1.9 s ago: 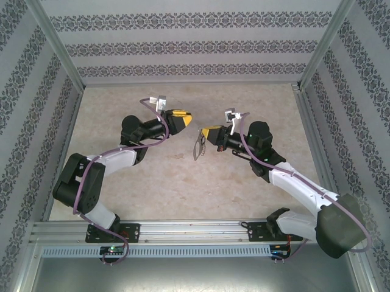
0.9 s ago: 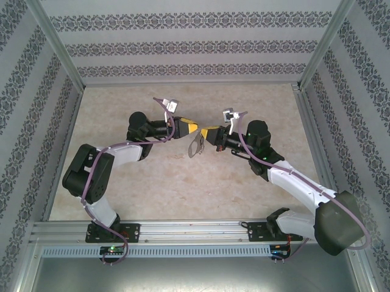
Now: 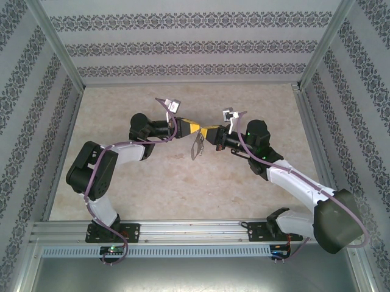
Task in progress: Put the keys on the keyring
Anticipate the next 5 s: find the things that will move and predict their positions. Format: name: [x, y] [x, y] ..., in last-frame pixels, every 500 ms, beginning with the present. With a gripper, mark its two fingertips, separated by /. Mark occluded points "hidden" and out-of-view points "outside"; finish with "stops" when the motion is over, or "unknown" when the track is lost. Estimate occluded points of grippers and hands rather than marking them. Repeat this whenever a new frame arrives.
metal key holder with rings: [197, 145] [202, 141] [199, 136] [198, 136] [195, 138] [197, 138] stops
black-headed key: [202, 138] [204, 132] [202, 129] stops
robot's left gripper: [199, 127]/[199, 127] [199, 124]/[199, 124] [194, 118]/[194, 118] stops
robot's right gripper: [202, 130]/[202, 130] [206, 125]/[212, 122] [212, 125]/[218, 122] [204, 127]/[210, 125] [206, 125]/[210, 123] [204, 123]/[207, 121] [203, 124]/[205, 123] [204, 124]/[204, 124] [201, 127]/[201, 127] [198, 131]/[198, 131] [203, 135]/[203, 135]

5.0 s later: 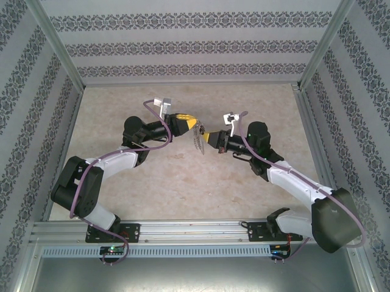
robot's right gripper: [204, 135]/[204, 135] [209, 125]/[213, 123] [203, 125]/[204, 124] [204, 126]/[204, 126] [201, 129]/[201, 129] [201, 130]/[202, 130] [213, 126]/[216, 124] [203, 122]/[207, 120] [201, 121]/[204, 120] [200, 120]/[200, 120] [203, 121]/[204, 121]

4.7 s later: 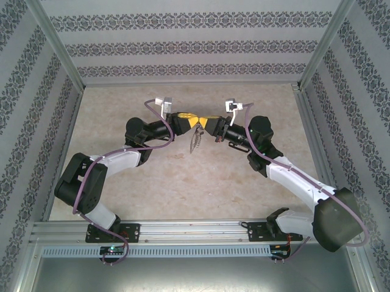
robot's right gripper: [200, 120]/[200, 120] [207, 117]/[207, 117] [202, 121]/[202, 121] [202, 123]/[202, 123] [202, 122]/[202, 122] [203, 121]/[203, 121] [217, 117]/[219, 116] [207, 128]/[211, 125] [204, 129]/[206, 127] [205, 128]/[205, 128] [200, 132]/[200, 132]

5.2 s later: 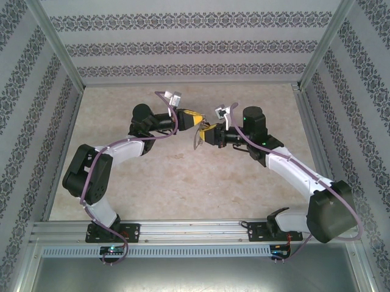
robot's right gripper: [200, 134]/[201, 132] [218, 133]/[221, 131] [210, 120]/[213, 119] [202, 125]/[203, 125] [218, 118]/[220, 118] [204, 116]/[206, 115] [204, 115]/[204, 115] [208, 113]/[210, 112] [204, 115]/[205, 114] stops

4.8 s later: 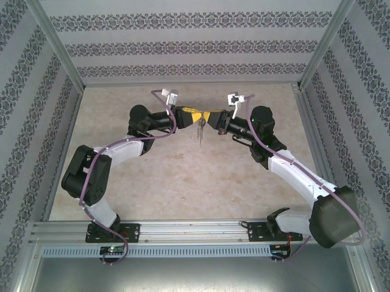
metal key holder with rings: [200, 130] [202, 130] [202, 131] [200, 131] [200, 131] [201, 132] [202, 132] [202, 130] [200, 124] [198, 120] [197, 120]
black-headed key: [204, 122] [203, 123] [203, 123] [203, 123] [203, 124] [204, 124] [205, 124] [205, 123] [204, 117] [203, 114] [201, 113]
robot's left gripper: [201, 114]/[201, 115] [201, 114]/[201, 115] [200, 114]/[200, 114] [201, 114]/[201, 114] [201, 114]/[201, 114] [201, 114]/[201, 114] [201, 114]/[201, 115] [192, 107]/[192, 110] [189, 95]/[190, 98] [187, 98]/[188, 100] [193, 103]/[194, 105]
robot's right gripper: [204, 114]/[204, 114] [202, 114]/[203, 114] [203, 114]/[203, 114] [203, 115]/[204, 114] [203, 114]/[204, 113] [205, 114]/[205, 114] [204, 114]/[204, 114] [206, 116]/[206, 116] [201, 105]/[201, 105] stops

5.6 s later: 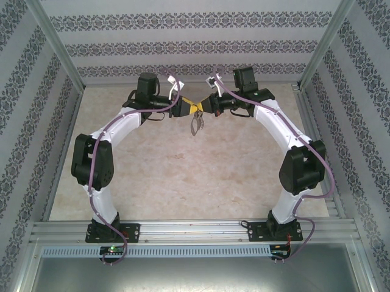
metal key holder with rings: [197, 122] [197, 122] [196, 122] [197, 119] [195, 118] [196, 118] [197, 119] [197, 119] [192, 116] stops
robot's left gripper: [196, 108]/[197, 109] [197, 108]/[197, 109] [198, 106]/[198, 106] [198, 105]/[198, 105] [197, 101]/[197, 101] stops
robot's right gripper: [198, 106]/[198, 106] [198, 106]/[198, 106] [199, 104]/[199, 104] [214, 102]/[219, 100] [210, 111]/[214, 109] [204, 109]/[207, 107] [203, 110]/[204, 109] [203, 112]/[203, 112] stops

